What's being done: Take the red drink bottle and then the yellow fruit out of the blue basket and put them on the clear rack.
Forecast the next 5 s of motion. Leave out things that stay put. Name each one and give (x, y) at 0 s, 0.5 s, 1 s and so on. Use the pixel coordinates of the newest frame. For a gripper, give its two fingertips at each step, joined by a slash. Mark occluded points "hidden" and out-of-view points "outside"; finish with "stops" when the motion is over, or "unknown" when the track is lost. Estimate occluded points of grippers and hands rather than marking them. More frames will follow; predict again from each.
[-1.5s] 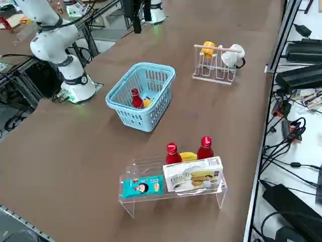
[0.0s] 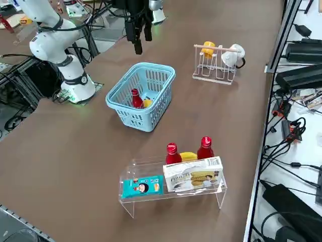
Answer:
gripper: (139, 53)/(149, 41) (140, 61)/(150, 48) (140, 72)/(150, 59) (135, 82)/(144, 69) (131, 90)/(141, 77) (129, 94)/(139, 81) (132, 98)/(141, 86) (133, 101)/(141, 89) (133, 102)/(140, 92) stops

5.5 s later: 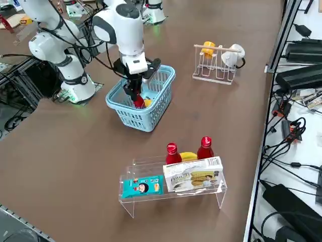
red cola bottle: (139, 103) (137, 98) (136, 92) (133, 104) (130, 135) (130, 153) (130, 155) (131, 157) (131, 159) (131, 161) (131, 162)
gripper: (134, 99)/(138, 94) (136, 80)/(140, 75) (132, 67)/(136, 62) (125, 93)/(129, 86) (122, 124)/(124, 116) (122, 145)/(122, 136) (123, 148)/(123, 139) (124, 151)/(124, 143) (124, 153)/(124, 144) (125, 155)/(125, 146) (125, 158)/(124, 145)

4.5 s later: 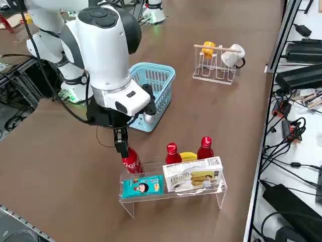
gripper: (125, 155)/(125, 146) (125, 158)/(124, 145) (125, 157)/(125, 134) (126, 113)/(132, 91) (141, 74)/(149, 57) (148, 64)/(157, 51) (146, 79)/(154, 67) (144, 93)/(151, 81) (142, 100)/(148, 88) (142, 103)/(148, 92) (144, 106)/(150, 95)

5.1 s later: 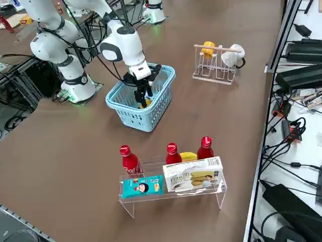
yellow lemon: (146, 104) (146, 104) (146, 104) (146, 104) (146, 96) (145, 91) (141, 102) (137, 113) (145, 133) (152, 149) (153, 152)
gripper: (145, 107)/(151, 96) (146, 110)/(152, 99) (146, 111)/(152, 100) (147, 111)/(152, 101) (146, 107)/(152, 97) (142, 90)/(149, 80) (137, 87)/(144, 76) (137, 120)/(139, 106) (148, 146)/(146, 132) (155, 159)/(152, 145) (157, 162)/(154, 148)

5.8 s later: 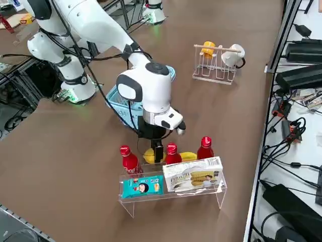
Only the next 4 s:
yellow lemon: (154, 156) (153, 158) (152, 159) (151, 161) stops
gripper: (157, 164)/(154, 150) (155, 166)/(152, 151) (156, 166)/(152, 150) (158, 160)/(155, 143) (163, 143)/(162, 126) (165, 124)/(166, 106) (160, 78)/(167, 63) (147, 48)/(158, 35) (138, 36)/(151, 24)

